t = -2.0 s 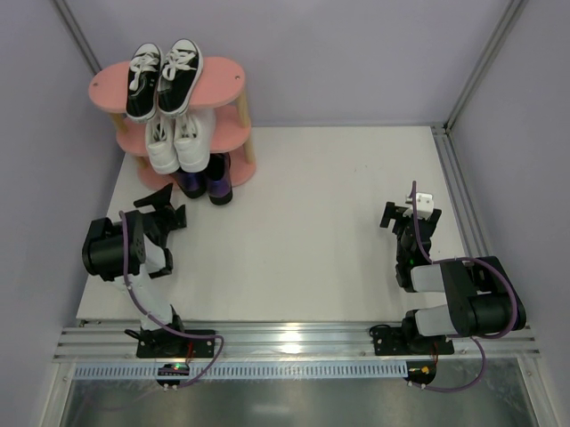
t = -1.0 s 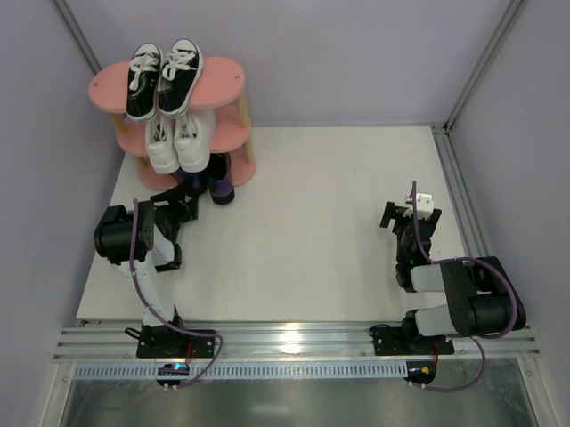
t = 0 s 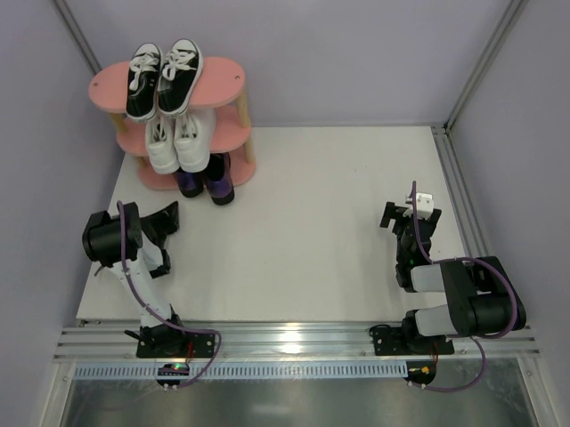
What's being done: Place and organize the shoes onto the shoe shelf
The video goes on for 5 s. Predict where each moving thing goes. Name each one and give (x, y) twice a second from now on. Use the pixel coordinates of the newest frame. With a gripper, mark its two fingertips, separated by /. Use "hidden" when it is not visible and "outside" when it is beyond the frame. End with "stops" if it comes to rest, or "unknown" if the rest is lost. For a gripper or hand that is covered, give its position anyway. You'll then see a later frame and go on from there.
purple shoe: (187, 169) (187, 169) (187, 169) (187, 169) (187, 169) (187, 169) (186, 169) (181, 169) (179, 169) (174, 171) (173, 172)
left gripper: (175, 202)/(178, 208) (187, 198)/(193, 199) (191, 176)/(202, 185) (173, 182)/(203, 187) (152, 189)/(204, 188) (156, 180)/(205, 176) (154, 178)/(200, 174) (146, 188)/(190, 175) (145, 189)/(191, 177) (151, 199)/(199, 182) (188, 187)/(234, 174)

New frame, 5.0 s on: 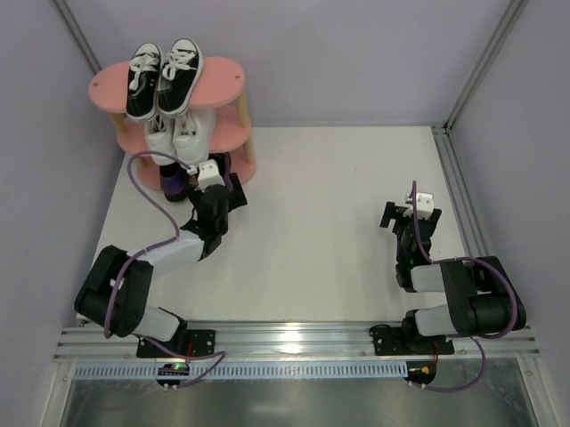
purple shoe: (218, 175) (218, 175) (218, 175) (216, 175) (215, 175) (213, 175) (207, 174) stops
left gripper: (189, 187)/(234, 173) (196, 178)/(240, 165) (196, 180)/(235, 169) (194, 182)/(228, 171) (192, 182)/(225, 173) (192, 181)/(225, 173) (186, 178)/(221, 171) (181, 175)/(222, 170) (172, 184)/(214, 177) (183, 185)/(218, 179) (194, 181)/(221, 180)

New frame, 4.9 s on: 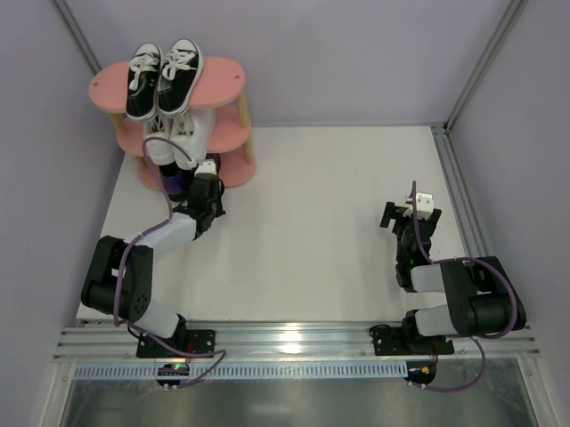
left gripper: (194, 182)/(221, 181) (196, 174)/(220, 172) (190, 182)/(215, 180) (198, 181)/(218, 181) (199, 180)/(218, 180) (199, 169)/(217, 169) (200, 169)/(216, 169) (201, 183)/(214, 183) (208, 198)/(219, 198) (167, 222)/(175, 220) (171, 210)/(181, 210)

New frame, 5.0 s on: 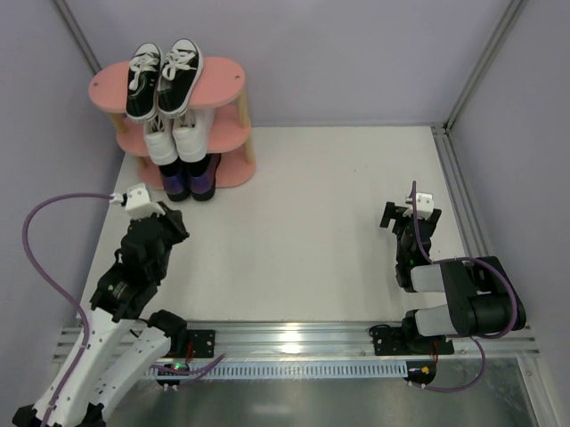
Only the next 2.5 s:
left gripper: (171, 212)/(181, 212) (167, 184)/(183, 180) (148, 180)/(167, 168) (124, 191)/(143, 177) (109, 229)/(125, 214) (94, 275)/(107, 262)

